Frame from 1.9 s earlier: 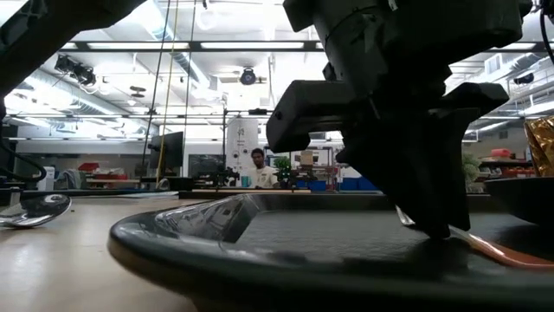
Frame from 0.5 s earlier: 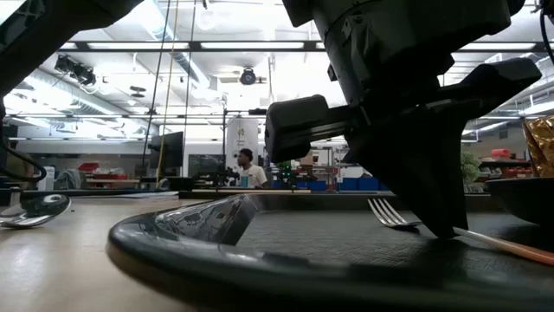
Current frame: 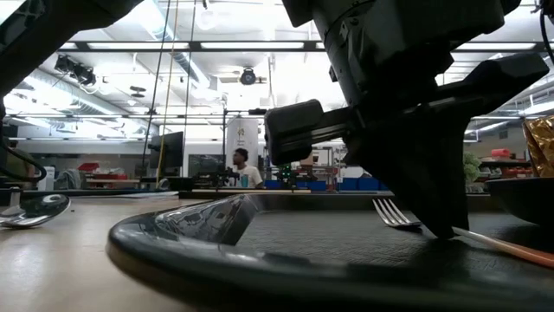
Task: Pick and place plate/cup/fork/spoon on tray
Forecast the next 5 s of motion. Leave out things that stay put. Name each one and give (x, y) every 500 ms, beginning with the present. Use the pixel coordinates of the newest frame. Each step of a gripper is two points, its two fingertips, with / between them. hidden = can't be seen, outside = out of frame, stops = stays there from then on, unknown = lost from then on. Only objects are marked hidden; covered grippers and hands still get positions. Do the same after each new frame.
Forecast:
spoon with light wooden handle: (31, 214) (31, 214) (31, 214) (31, 214) (31, 214) (31, 214) (31, 214) (31, 214) (48, 220) (112, 147) (292, 77)
left gripper: (447, 238)/(465, 233) (442, 237)/(474, 225) (296, 155)/(308, 147) outside outside outside outside outside outside (101, 154)/(114, 157) (281, 100)/(300, 90)

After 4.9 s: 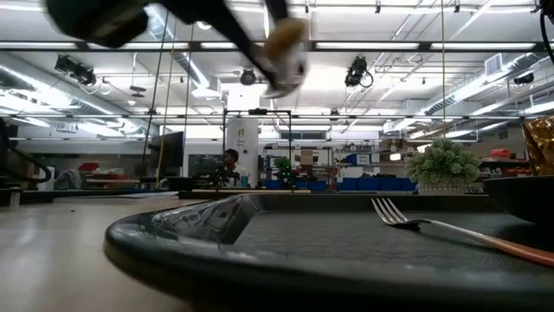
spoon with light wooden handle: (285, 57) (320, 155) (341, 221) (341, 233) stops
left gripper: (275, 85)/(293, 74) (302, 162)/(328, 154) (307, 207)/(349, 197) (299, 141)/(351, 126) (369, 90)/(405, 75) (444, 18)/(474, 11) (440, 55)/(448, 55) outside outside outside (100, 16)/(104, 12)
right gripper: outside outside outside outside outside outside (428, 34)/(431, 30) (432, 55)/(434, 50) (432, 49)/(434, 44) (431, 44)/(434, 38) (431, 42)/(434, 36)

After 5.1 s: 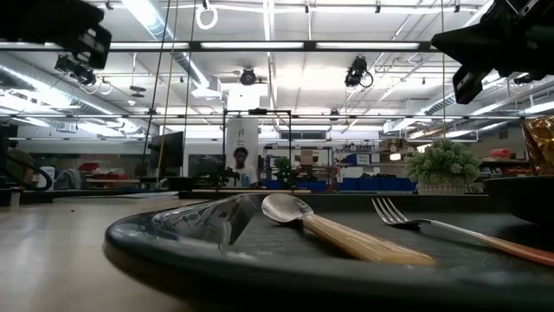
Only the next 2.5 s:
left gripper: (100, 16)/(104, 12) (37, 22)/(41, 19) (56, 30)/(60, 27) (60, 37)/(64, 34) (62, 33)/(66, 29) (62, 33)/(66, 29)

